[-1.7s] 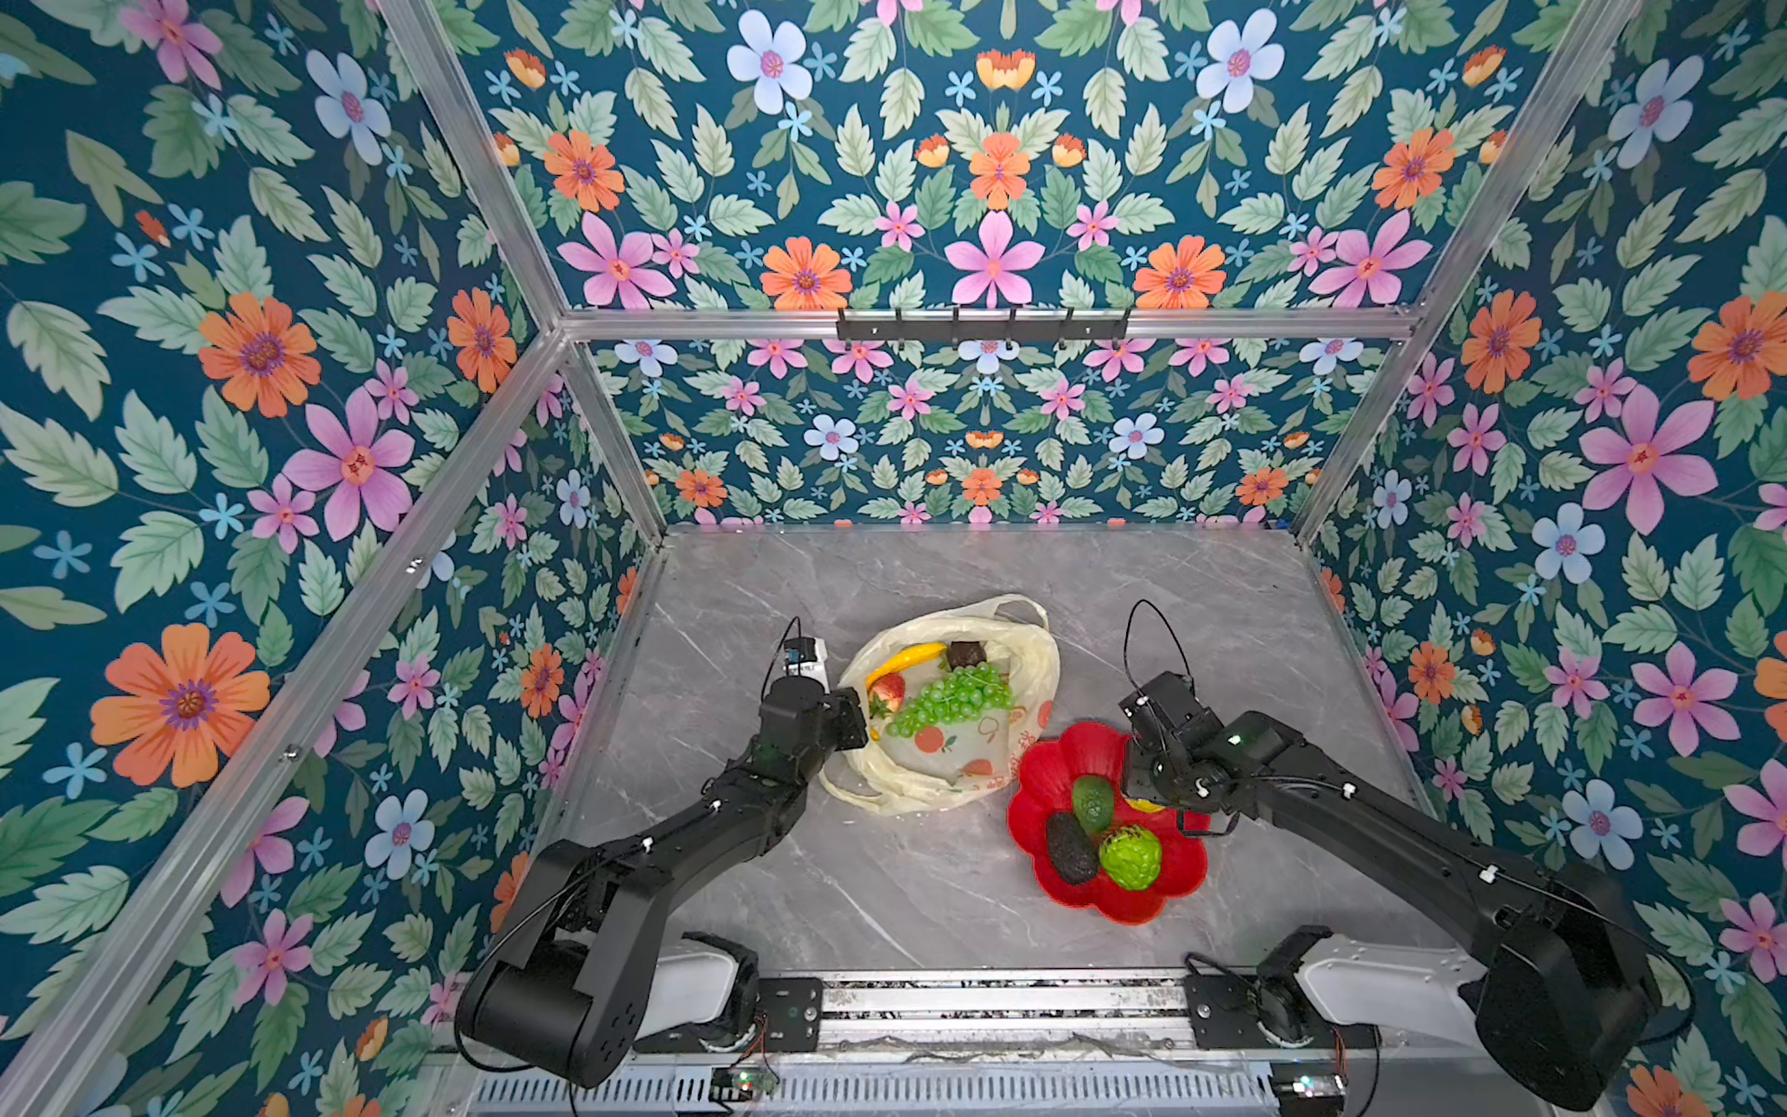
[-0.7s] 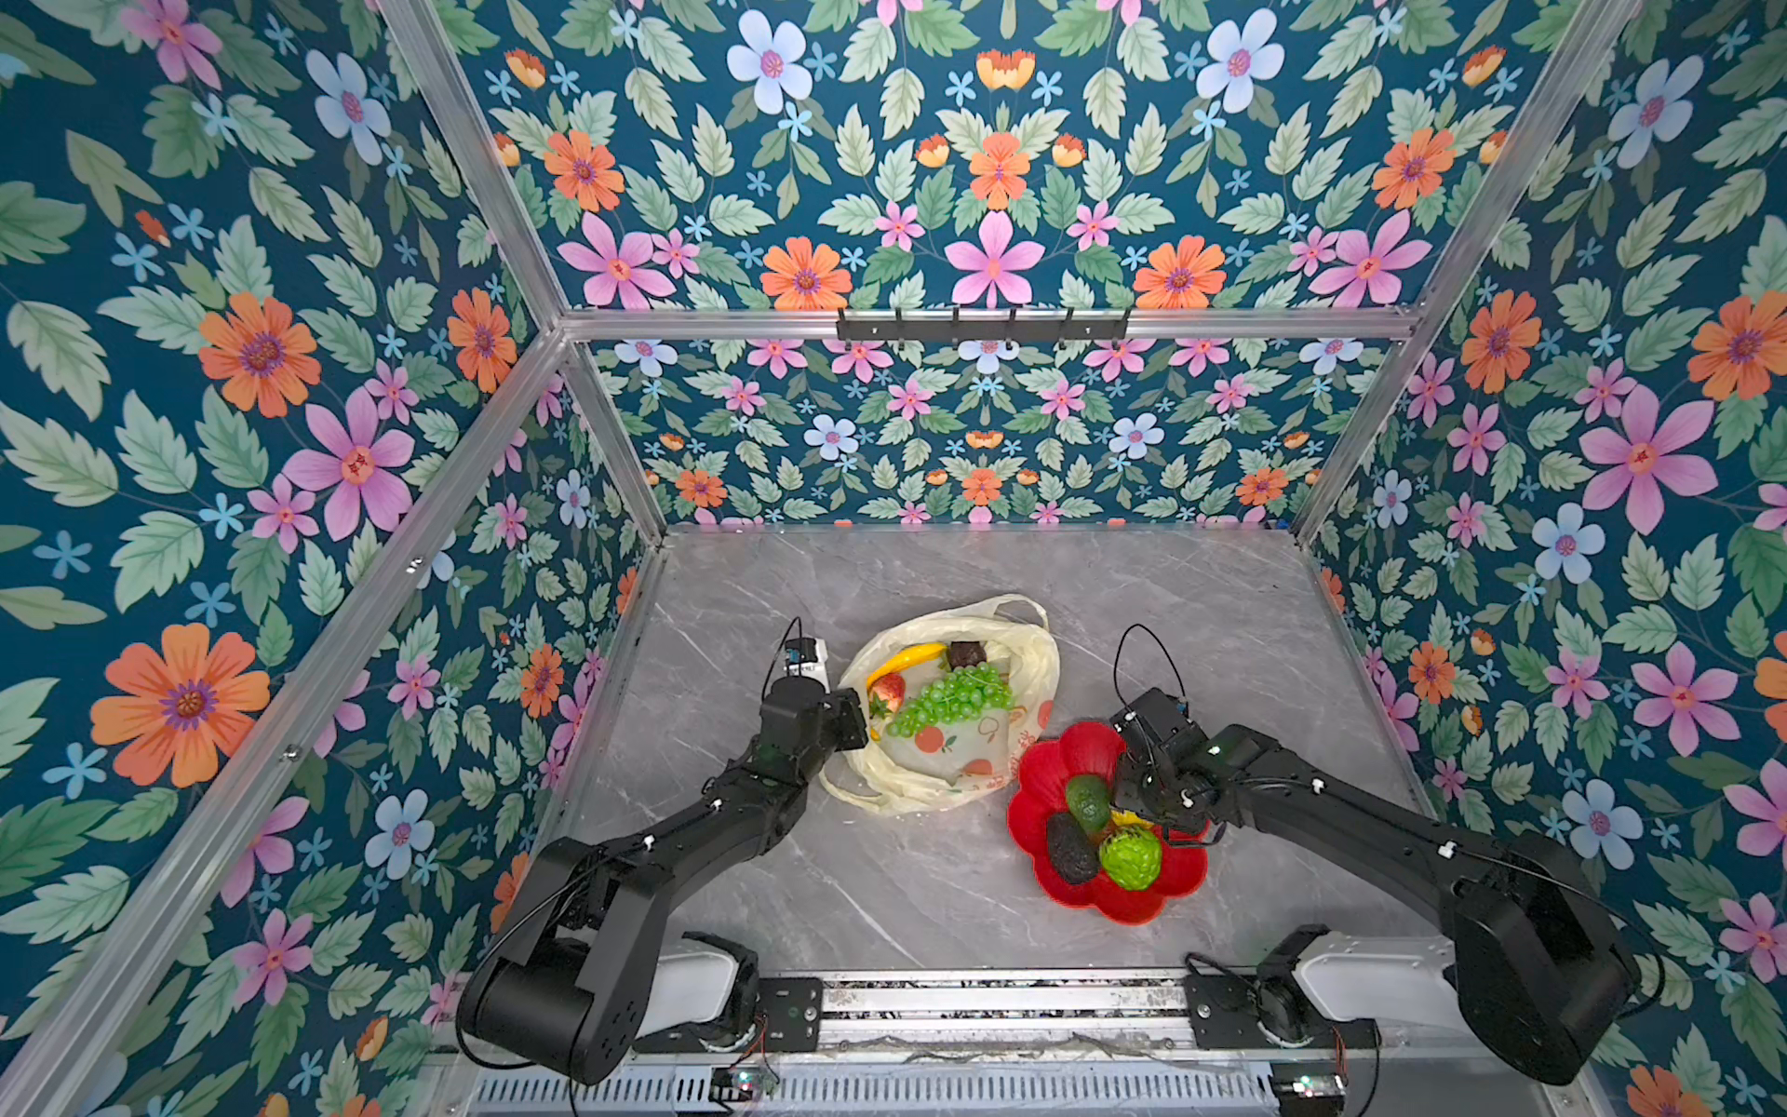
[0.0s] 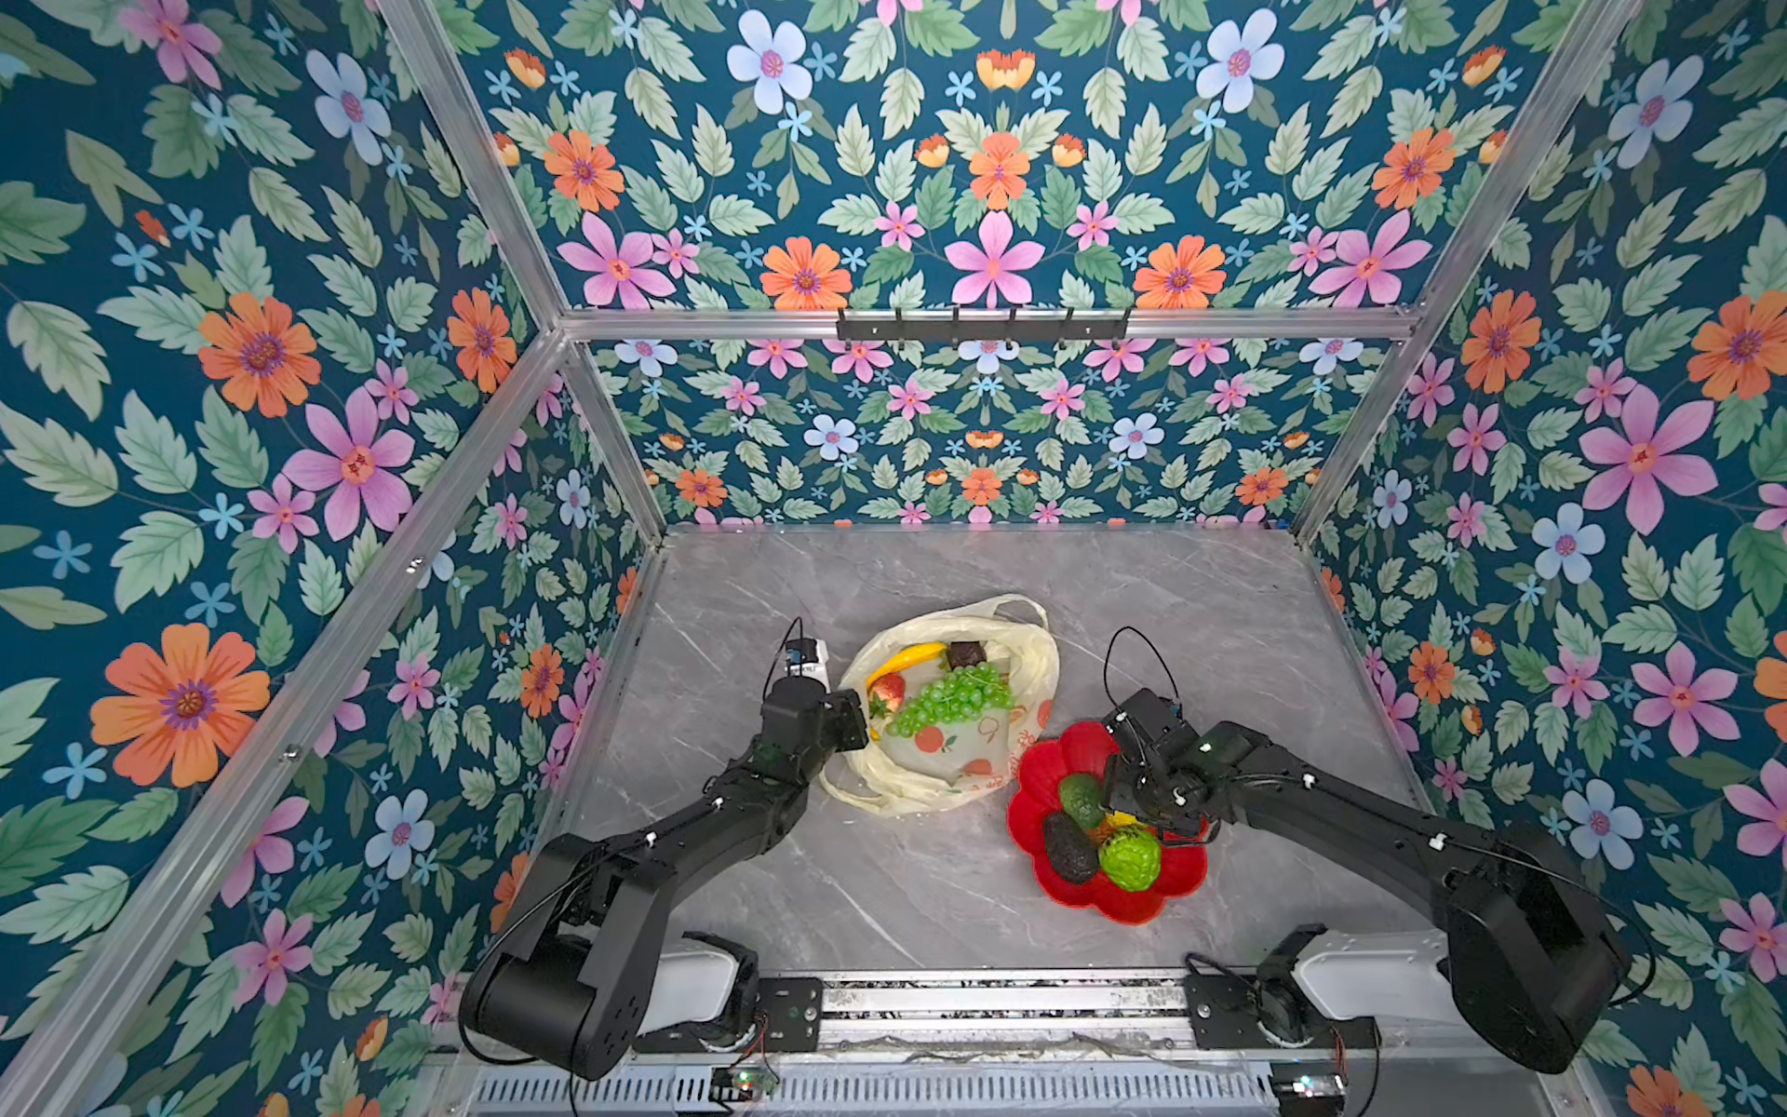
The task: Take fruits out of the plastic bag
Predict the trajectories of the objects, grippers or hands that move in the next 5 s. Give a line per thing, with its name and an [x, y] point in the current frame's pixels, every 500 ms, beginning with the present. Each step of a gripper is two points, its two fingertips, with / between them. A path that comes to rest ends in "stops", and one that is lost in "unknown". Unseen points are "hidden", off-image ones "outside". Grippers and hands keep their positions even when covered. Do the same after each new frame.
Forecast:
robot's right gripper: [1105, 797]/[1157, 813] [1105, 771]/[1160, 785] [1018, 696]/[1068, 698] [947, 659]/[986, 655] [935, 653]/[971, 648] [939, 646]/[974, 640] [940, 651]/[984, 641] [945, 647]/[986, 638] [950, 635]/[982, 629] [947, 639]/[974, 633] [943, 666]/[970, 659]

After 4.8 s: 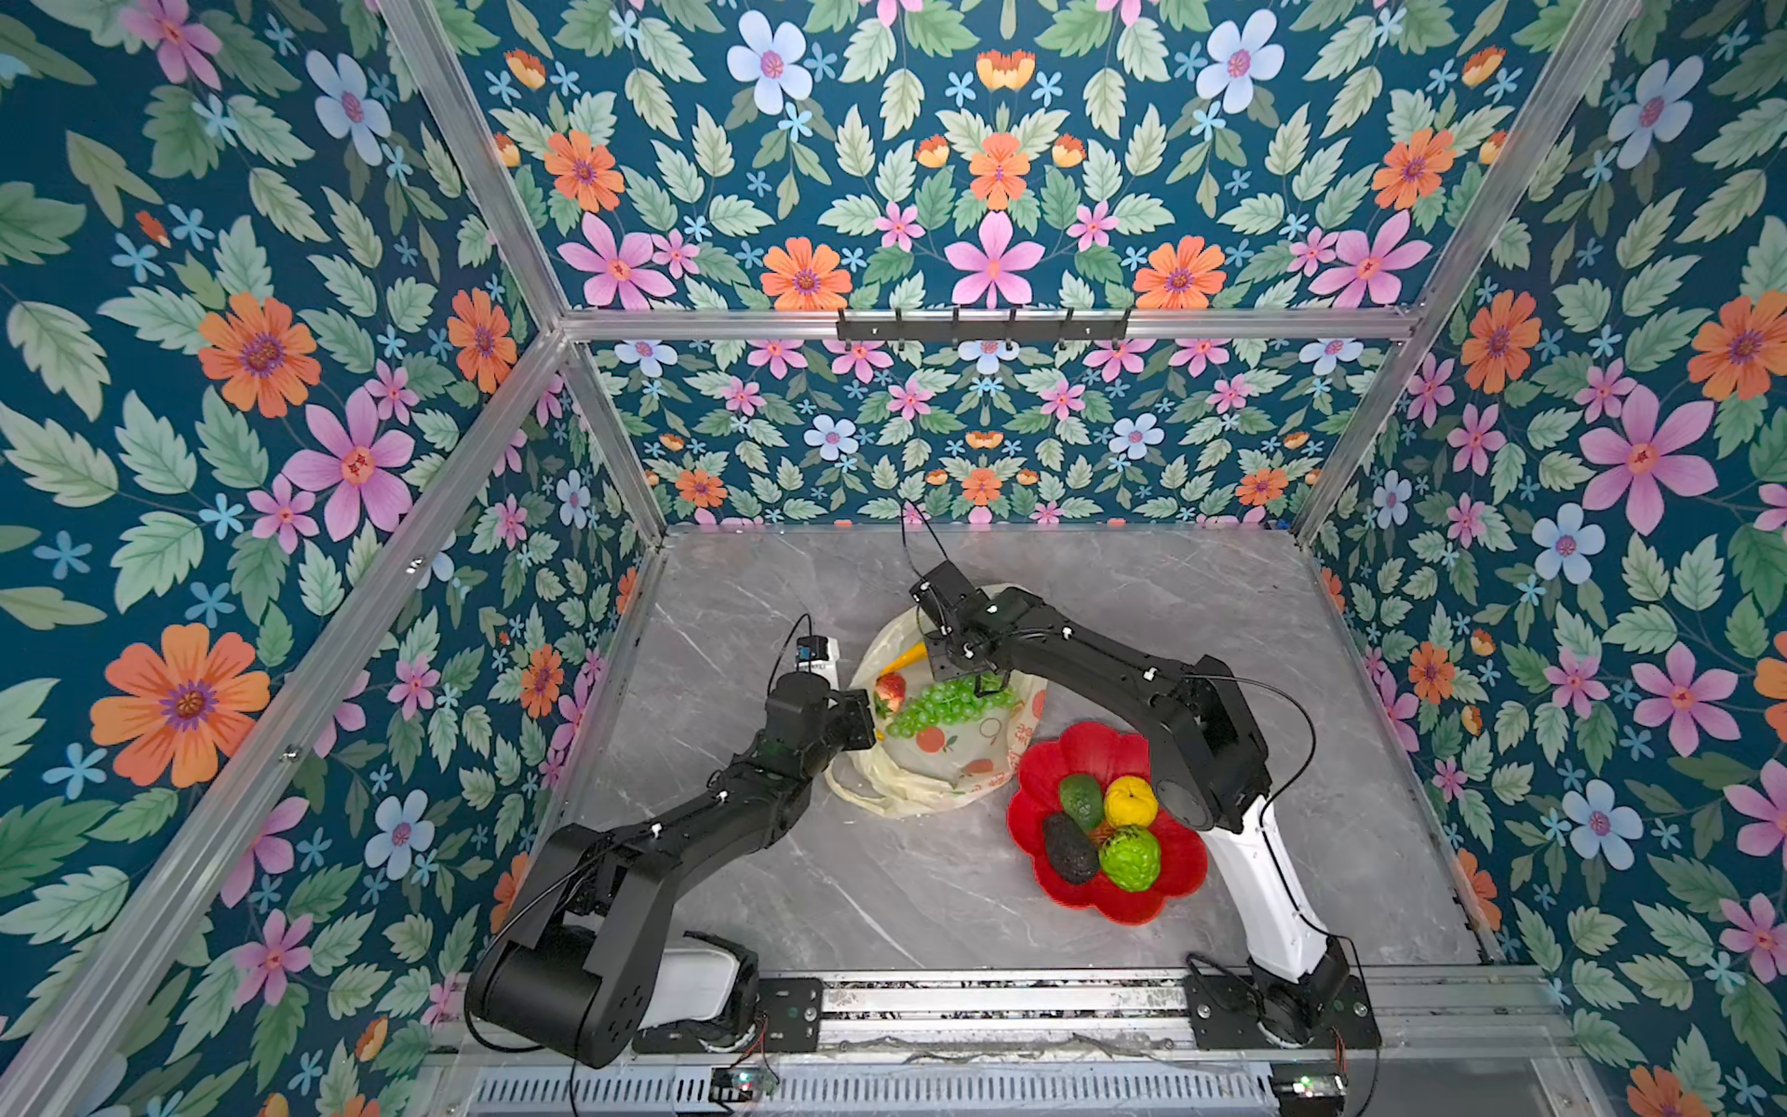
dark brown fruit: hidden hidden [1019, 707] [1078, 733] [1097, 751] [1095, 758] stops
robot's right gripper: [944, 656]/[971, 649] [936, 673]/[964, 666] [985, 701]/[1014, 695] [1069, 740]/[1099, 739] [1086, 755]/[1117, 758] [1082, 759]/[1117, 764] [1078, 752]/[1121, 757] [1096, 764]/[1127, 768] [1099, 763]/[1128, 767] [1042, 722]/[1075, 723] [912, 700]/[939, 702]

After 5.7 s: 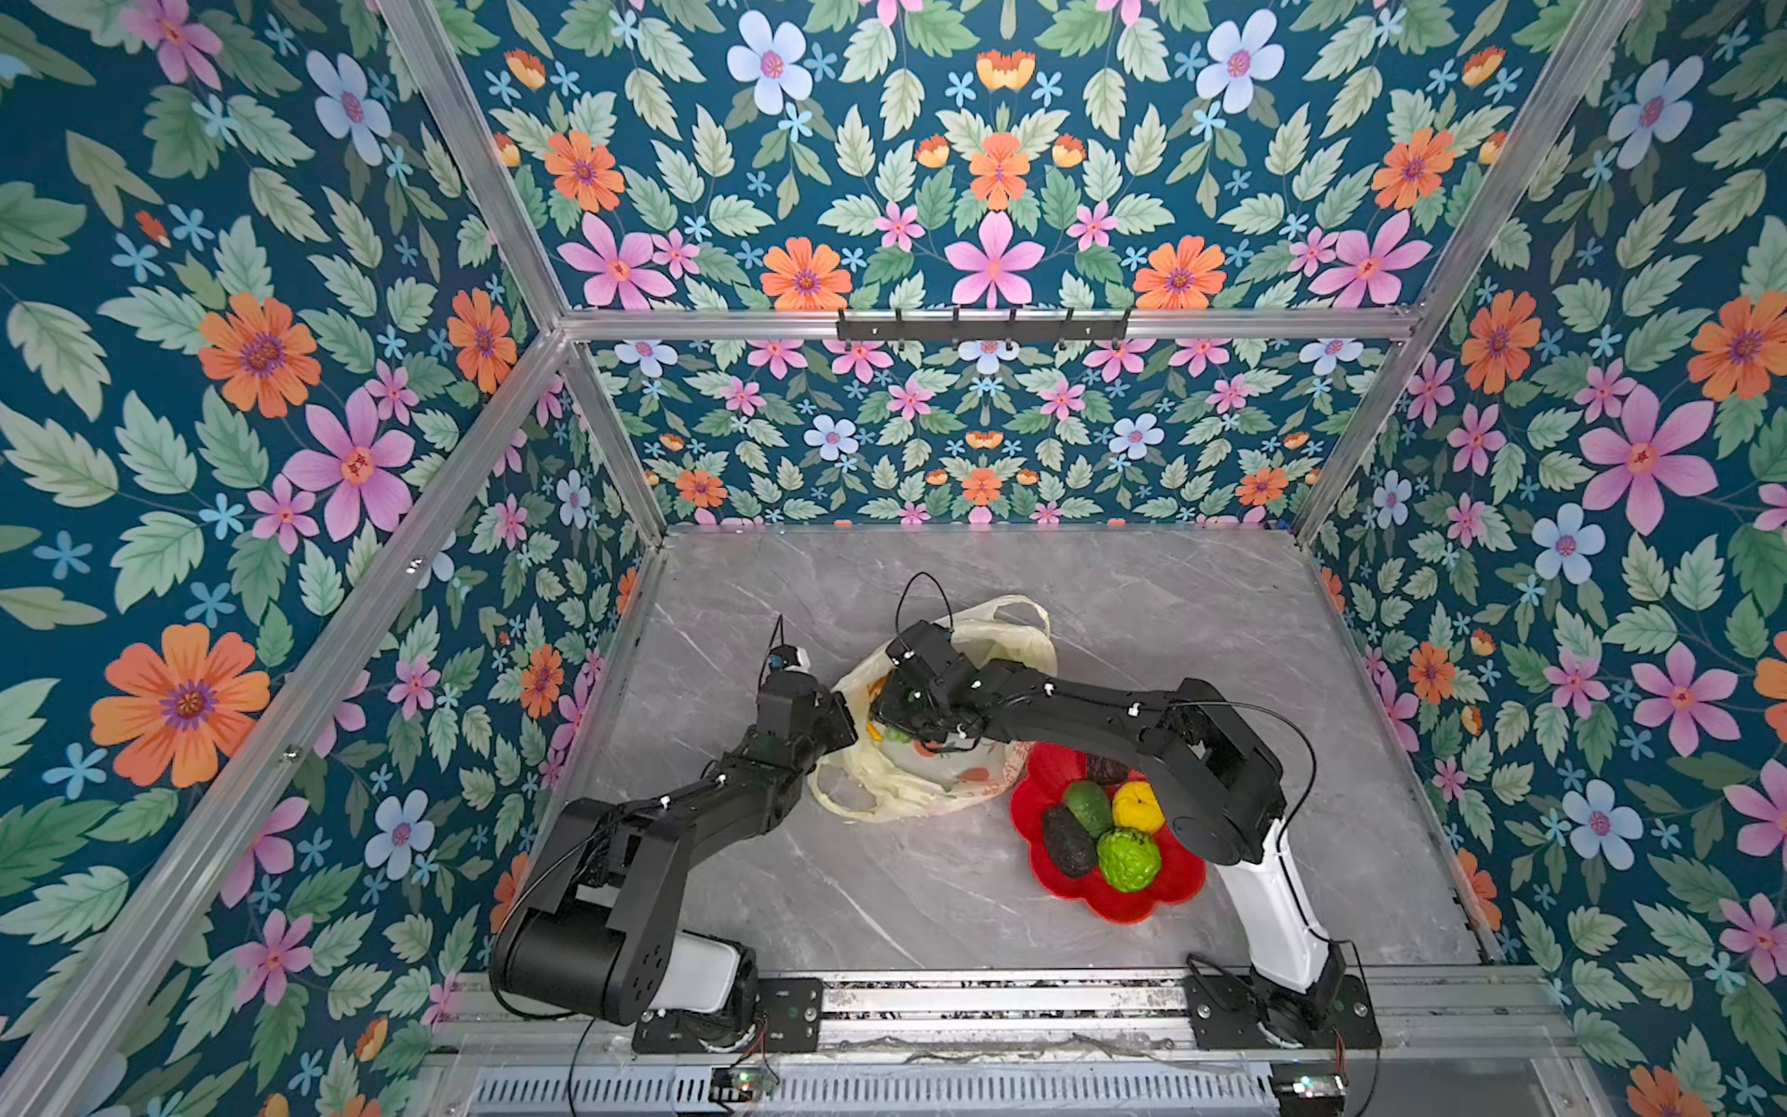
red apple: [885, 698] hidden hidden hidden hidden hidden [919, 687] [1013, 731] [1087, 763] hidden hidden
robot's right gripper: [875, 704]/[896, 714] [870, 709]/[886, 717] [873, 709]/[885, 715] [870, 709]/[882, 716] [867, 708]/[878, 715] [886, 709]/[888, 710] [916, 720]/[918, 720] [1020, 774]/[1022, 773] [1103, 812]/[1105, 812] [1125, 839]/[1127, 838] [1113, 831]/[1116, 831]

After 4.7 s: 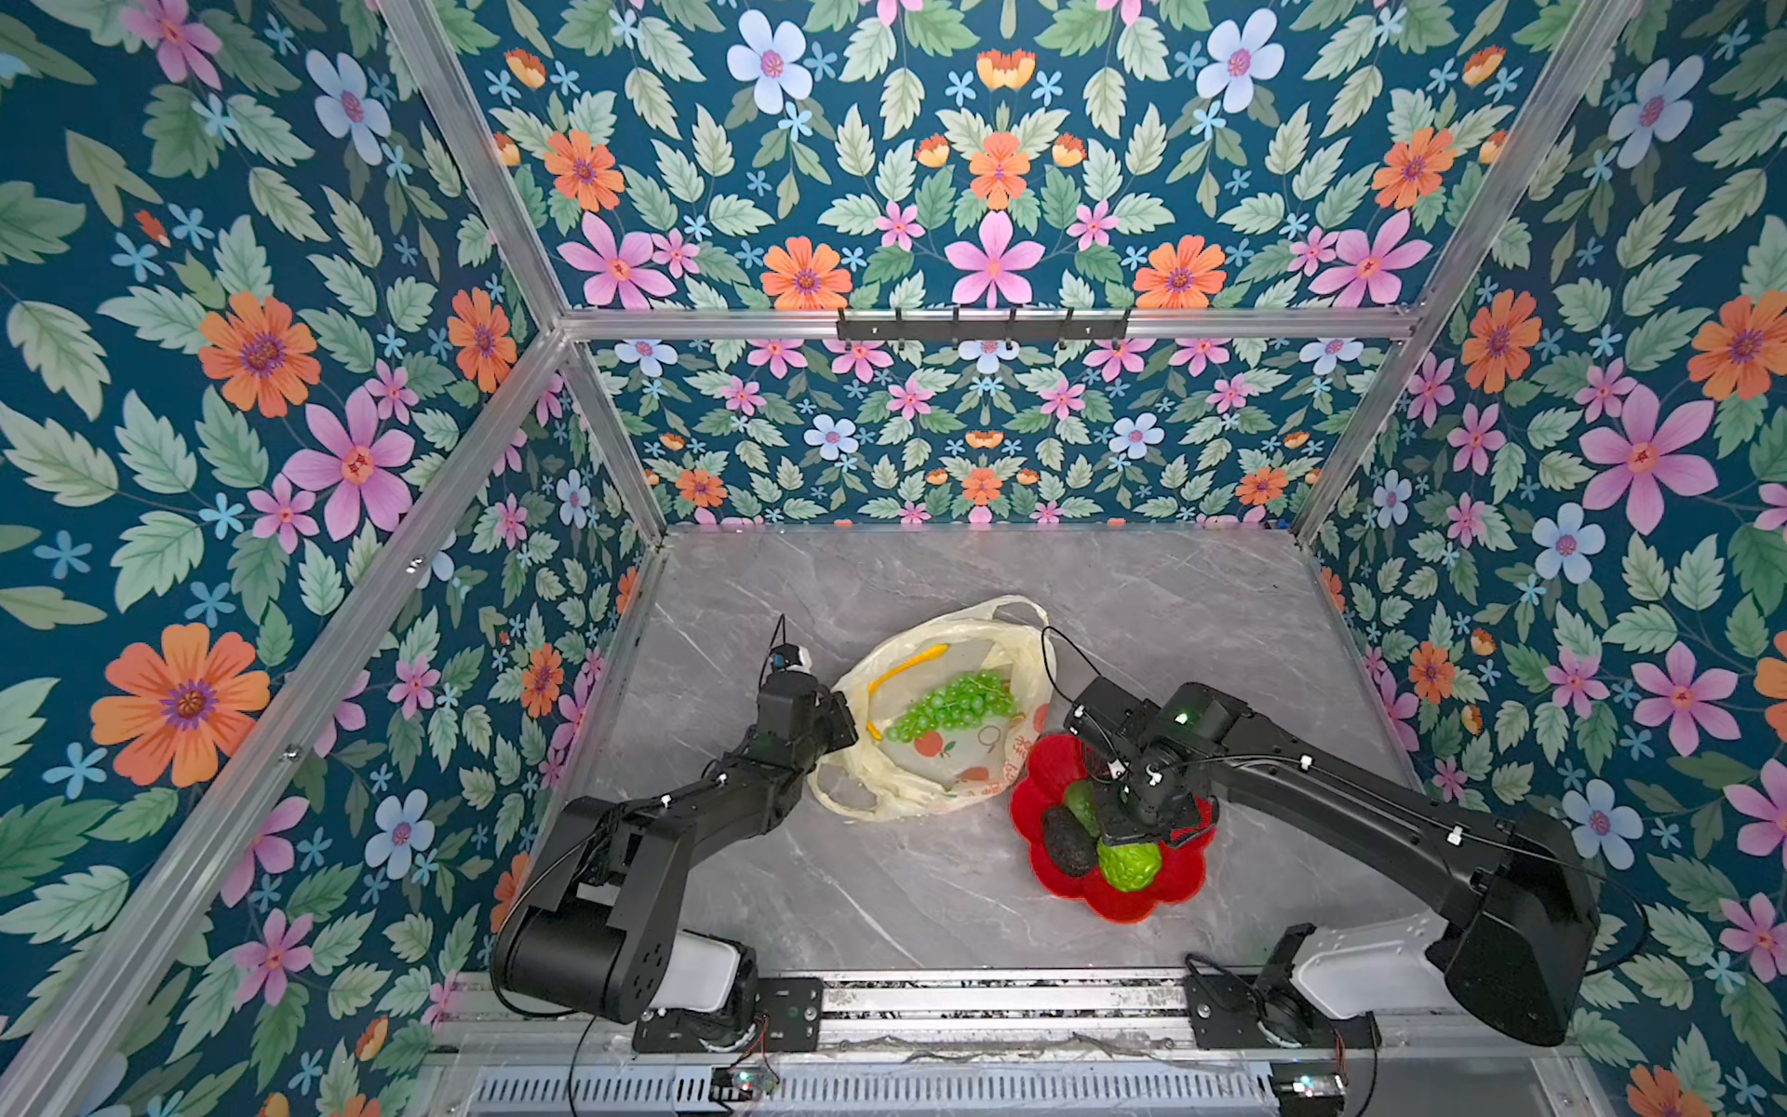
robot's right gripper: [1122, 834]/[1125, 834] [1109, 832]/[1114, 832] [1097, 827]/[1126, 826] [1058, 765]/[1090, 767] [931, 705]/[960, 708] [880, 703]/[907, 707] [857, 696]/[889, 704] [849, 684]/[884, 694] [871, 692]/[893, 697] [858, 690]/[882, 695] [854, 675]/[872, 678]

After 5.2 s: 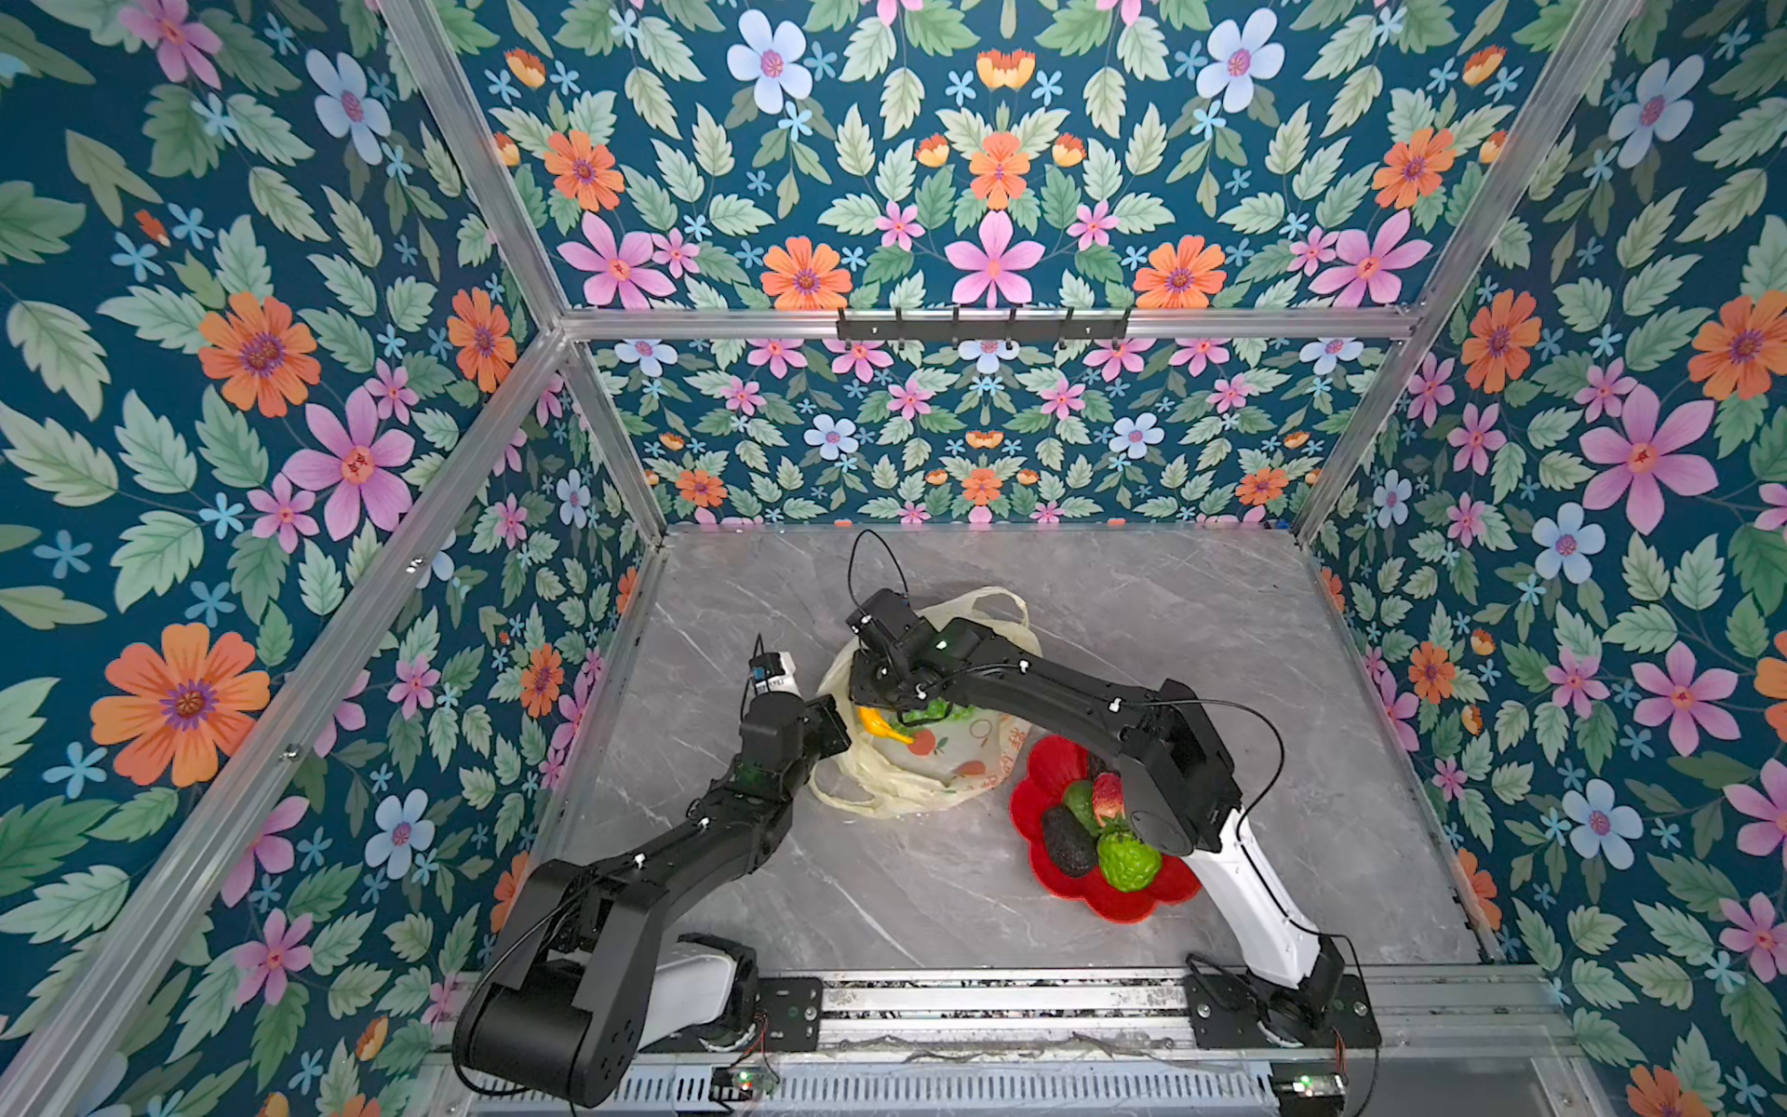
yellow banana: [880, 707] [894, 737] [969, 778] [1027, 810] [1041, 826] stops
robot's right gripper: [855, 687]/[874, 690] [874, 728]/[894, 728] [934, 769]/[954, 768] [1006, 785]/[1025, 789] [1020, 800]/[1039, 808] [1016, 803]/[1036, 812] [1023, 807]/[1046, 817] [1022, 802]/[1048, 812] [1015, 775]/[1050, 784] [1020, 783]/[1054, 791] [963, 697]/[1001, 694]

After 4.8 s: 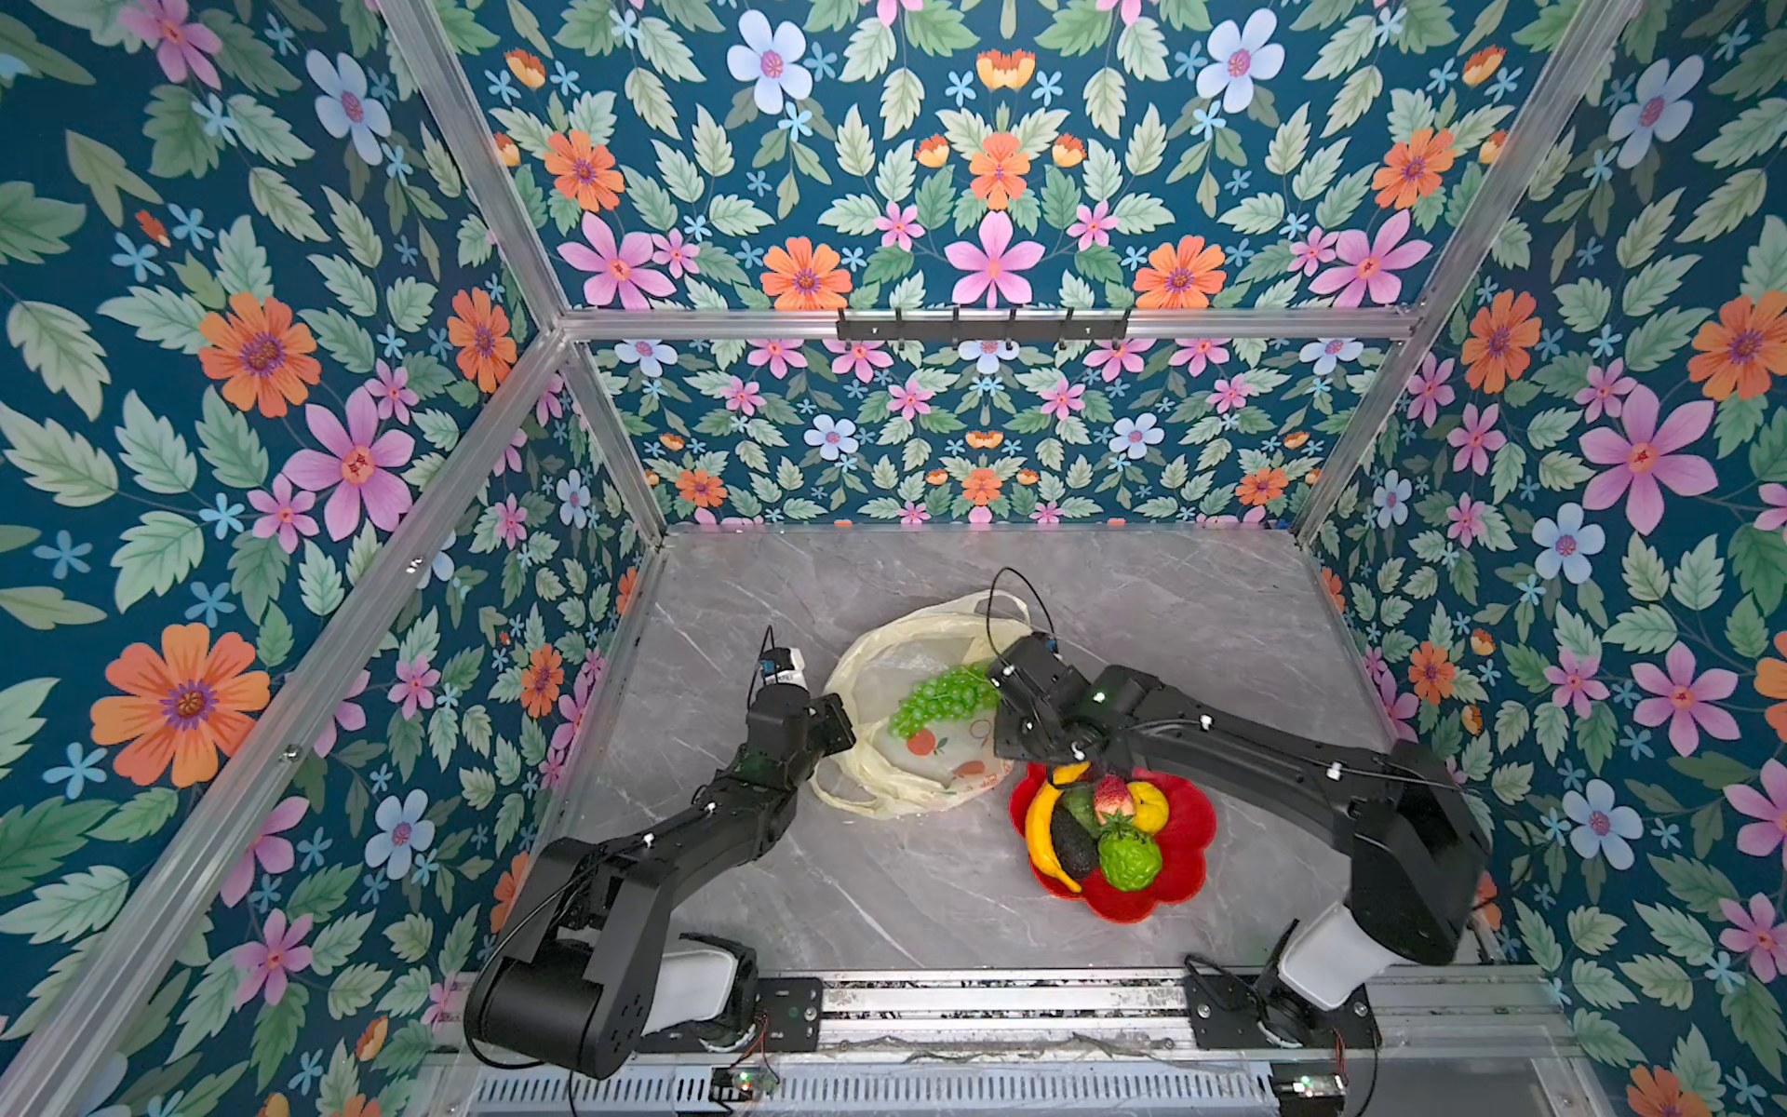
green grape bunch: [944, 698] [944, 698] [944, 698] [944, 698] [952, 701] [964, 704] [998, 695] [1056, 703] [1123, 736] [1165, 780] [1184, 804]
robot's right gripper: [997, 736]/[1030, 740] [962, 675]/[996, 668] [967, 674]/[990, 668] [983, 670]/[985, 670] [993, 661]/[995, 660] [995, 653]/[998, 653] [1001, 641]/[1004, 641] [1061, 640]/[1063, 640] [1147, 681]/[1149, 681] [1201, 734]/[1203, 734] [1221, 772]/[1224, 772]

